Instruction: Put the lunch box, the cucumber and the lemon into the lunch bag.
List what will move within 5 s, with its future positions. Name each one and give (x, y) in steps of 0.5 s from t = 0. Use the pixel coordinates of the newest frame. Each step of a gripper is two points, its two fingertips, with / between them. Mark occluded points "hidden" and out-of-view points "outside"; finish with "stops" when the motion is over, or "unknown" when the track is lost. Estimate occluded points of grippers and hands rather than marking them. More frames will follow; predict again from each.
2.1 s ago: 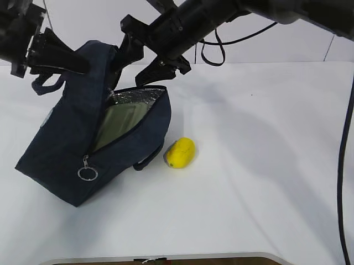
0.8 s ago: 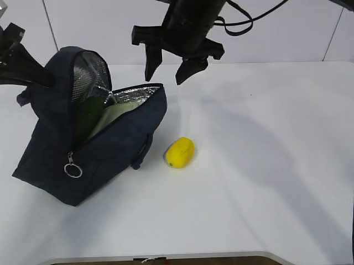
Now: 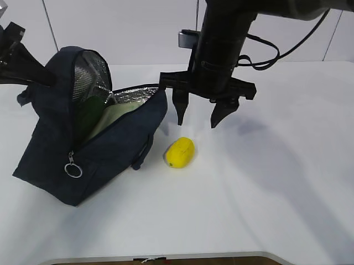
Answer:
yellow lemon: (180, 152) (180, 152) (180, 152) (180, 152) (181, 153) (181, 153) (184, 154) (181, 141) (154, 81) (128, 91) (108, 108)
robot's right gripper: (180, 122)/(210, 124) (179, 134)/(207, 142) (173, 140)/(199, 149) (171, 144)/(196, 153) (170, 150)/(195, 159) (170, 152)/(195, 159) (174, 152)/(192, 157) (175, 146)/(192, 148) (143, 77)/(160, 81) (118, 92)/(136, 98) (100, 96)/(126, 105)

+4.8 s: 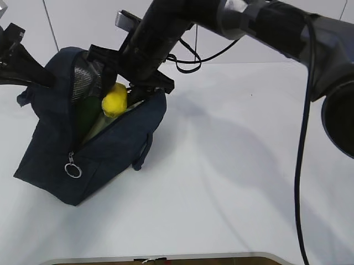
yellow lemon: (115, 100) (101, 116) stops
robot's right gripper: (103, 97)/(125, 104) (101, 97)/(128, 105) (106, 75)/(133, 80) (103, 64)/(131, 68) (159, 84)/(188, 82) (183, 113)/(212, 109) (177, 98)/(204, 106) (150, 97)/(172, 112) (151, 108)/(172, 121) (148, 111)/(168, 125) (146, 117)/(165, 131)

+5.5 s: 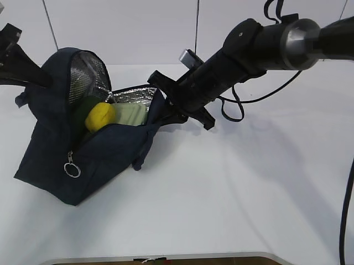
yellow lemon: (101, 118) (99, 120) (116, 125) (167, 114) hidden hidden hidden hidden hidden hidden hidden
navy lunch bag: (87, 129) (86, 130) (114, 127) (173, 110) (180, 109) (179, 109) (179, 109) (184, 109) stops
pale green lunch box: (112, 128) (111, 130) (132, 125) (183, 110) (184, 105) hidden hidden hidden hidden hidden hidden
dark green cucumber: (82, 121) (81, 122) (106, 120) hidden hidden hidden hidden hidden hidden hidden hidden
robot's left gripper: (51, 84)/(51, 84) (54, 85)/(54, 85) (87, 77)/(87, 77) (140, 63)/(140, 63) (153, 76)/(153, 76) (153, 77)/(154, 76) (150, 82)/(158, 72) (135, 70)/(143, 58) (126, 83)/(132, 71) (75, 107)/(85, 103) (12, 93)/(26, 91)
robot's right gripper: (154, 123)/(156, 124) (154, 127)/(154, 127) (167, 107)/(168, 107) (211, 76)/(212, 76) (200, 61)/(201, 61) (187, 64)/(192, 63) (175, 54)/(195, 51) (172, 26)/(193, 24) (184, 41)/(204, 36) (195, 33)/(217, 29) (217, 16)/(241, 13)

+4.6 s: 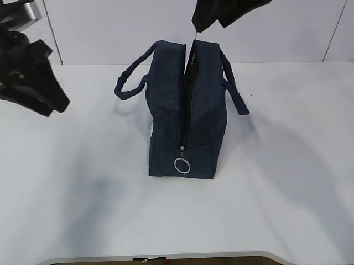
robot's left gripper: (56, 111)/(68, 107) (3, 84)/(18, 82) outside outside outside outside stops
robot's right gripper: (197, 27)/(219, 23) (226, 24)/(250, 19) (263, 69)/(285, 55) (247, 130)/(266, 107) (223, 145)/(242, 132) (213, 166)/(229, 146) (206, 185)/(218, 158) (194, 199)/(205, 177) (183, 196)/(194, 177) (175, 191)/(186, 172) (172, 194)/(182, 174)

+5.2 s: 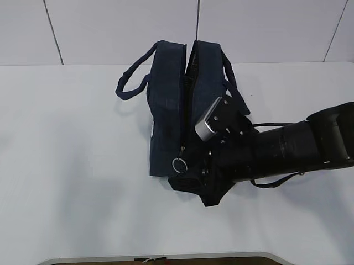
navy lunch bag: (185, 109) (185, 109) (185, 109) (185, 109) (185, 109) (185, 109) (185, 109) (185, 109) (184, 107) (181, 105) (179, 103)
robot's left gripper: outside outside outside outside outside outside outside outside outside outside (29, 122)/(44, 127)
robot's right gripper: (170, 186)/(180, 168) (170, 186)/(181, 167) (171, 193)/(181, 175) (166, 182)/(177, 164) (169, 179)/(174, 170) (172, 176)/(173, 176) (176, 171)/(176, 171) (181, 156)/(181, 156) (181, 133)/(181, 133) (173, 101)/(173, 101) (171, 92)/(172, 92)

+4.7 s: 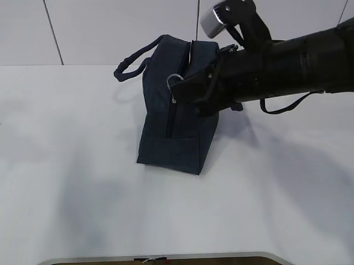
navy lunch bag: (179, 104) (179, 103) (177, 101) (176, 100) (176, 100) (174, 103) (174, 104) (174, 104) (174, 104) (172, 105) (169, 106)
robot's left gripper: outside (61, 117)/(75, 124) (119, 134)/(132, 144) (134, 117)/(149, 127) (151, 125)/(154, 127) (149, 132)/(150, 132) (149, 132)/(149, 133) (149, 133)/(150, 133) (152, 131)/(153, 132) (148, 140)/(149, 140) (148, 140)/(149, 140)
robot's right gripper: (172, 95)/(172, 95) (171, 92)/(171, 92) (170, 93)/(170, 93) (167, 78)/(167, 78) (167, 78)/(167, 78) (168, 74)/(168, 74) (171, 63)/(171, 63) (166, 57)/(166, 57) (168, 55)/(169, 55) (169, 39)/(169, 39) (164, 30)/(164, 30)

